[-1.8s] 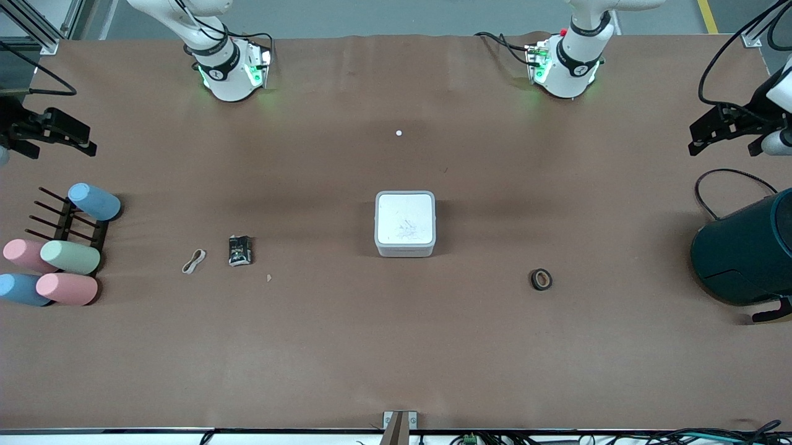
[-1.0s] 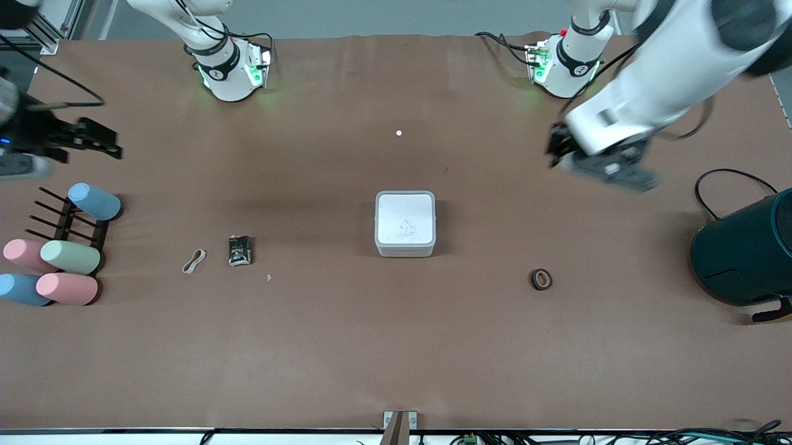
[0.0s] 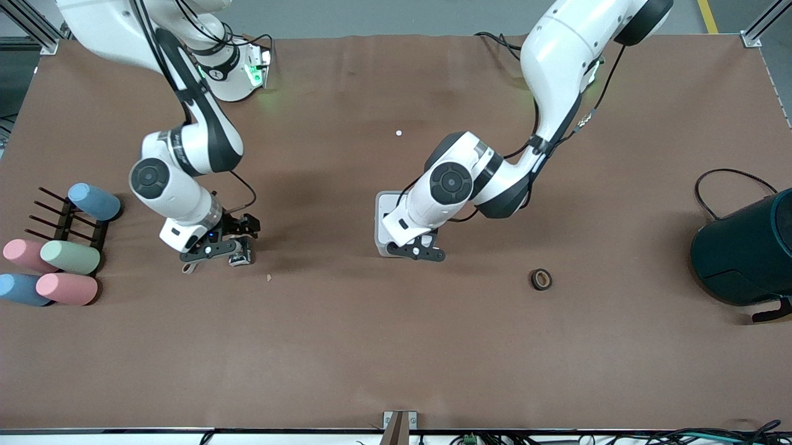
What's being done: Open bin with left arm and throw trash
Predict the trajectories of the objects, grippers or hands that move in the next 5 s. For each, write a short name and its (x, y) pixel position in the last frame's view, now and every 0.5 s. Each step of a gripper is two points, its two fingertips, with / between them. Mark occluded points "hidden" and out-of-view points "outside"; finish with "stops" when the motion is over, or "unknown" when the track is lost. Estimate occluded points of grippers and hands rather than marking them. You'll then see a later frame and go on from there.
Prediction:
small black packet: (240, 251) (240, 251) (240, 251) (243, 252) (266, 249) (315, 233) (374, 222) (397, 220) (394, 222) stops
robot's left gripper: (400, 232)/(400, 232) (399, 233)/(400, 233) (399, 233)/(400, 233) (399, 233)/(400, 233) (404, 234)/(404, 234) (552, 270)/(554, 270) (538, 284)/(563, 290) (527, 272)/(558, 279) (536, 275)/(552, 279) (527, 252)/(546, 257) (458, 188)/(476, 190)
robot's right gripper: (221, 244)/(254, 236) (223, 251)/(255, 244) (228, 251)/(256, 246) (239, 254)/(250, 253) (253, 250)/(264, 252) (313, 231)/(325, 234) (371, 222)/(381, 224) (393, 226)/(404, 228) (388, 220)/(399, 222) (375, 214)/(408, 219) (308, 234)/(341, 247)

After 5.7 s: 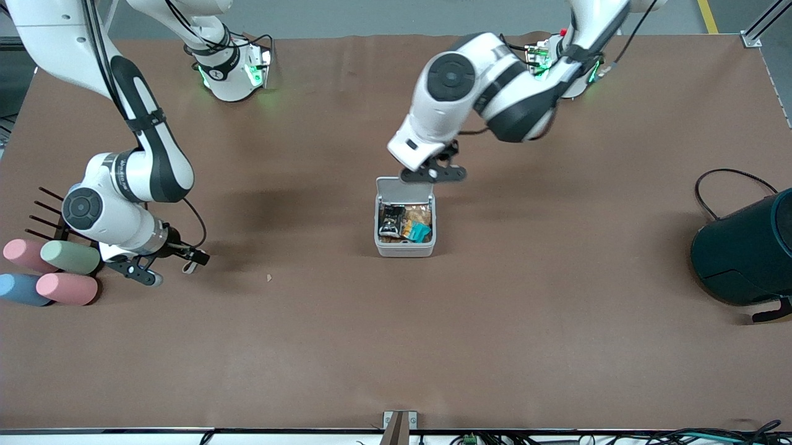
whitish looped band: (194, 261) (194, 261) (194, 264) (220, 266) (310, 238) (383, 221) (398, 215) hidden hidden (390, 219) (390, 219)
robot's left gripper: (410, 163)/(427, 163) (432, 219)/(449, 219) (417, 224)/(432, 224) (416, 225)/(452, 223) (513, 249)/(554, 240) (623, 215)/(672, 213) (682, 170)/(737, 167) (685, 156)/(739, 155) (686, 164)/(740, 163) stops
robot's right gripper: (176, 248)/(204, 260) (179, 255)/(200, 263) (189, 265)/(191, 266) (217, 267)/(218, 267) (306, 242)/(308, 243) (378, 218)/(380, 219) (388, 215)/(390, 216) (389, 214)/(394, 215) (381, 212)/(403, 217) (333, 221)/(358, 229) (204, 188)/(236, 194)

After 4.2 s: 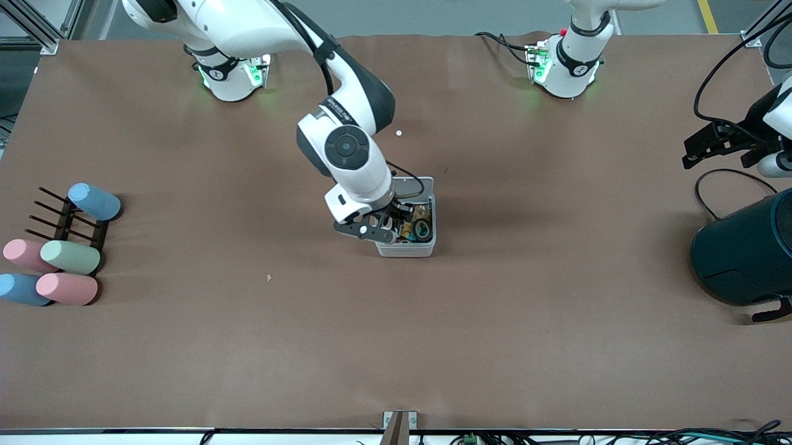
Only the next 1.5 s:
robot's right gripper: (379, 216)/(402, 221) (286, 208)/(313, 217) (157, 176)/(191, 179) (71, 155)/(112, 153)

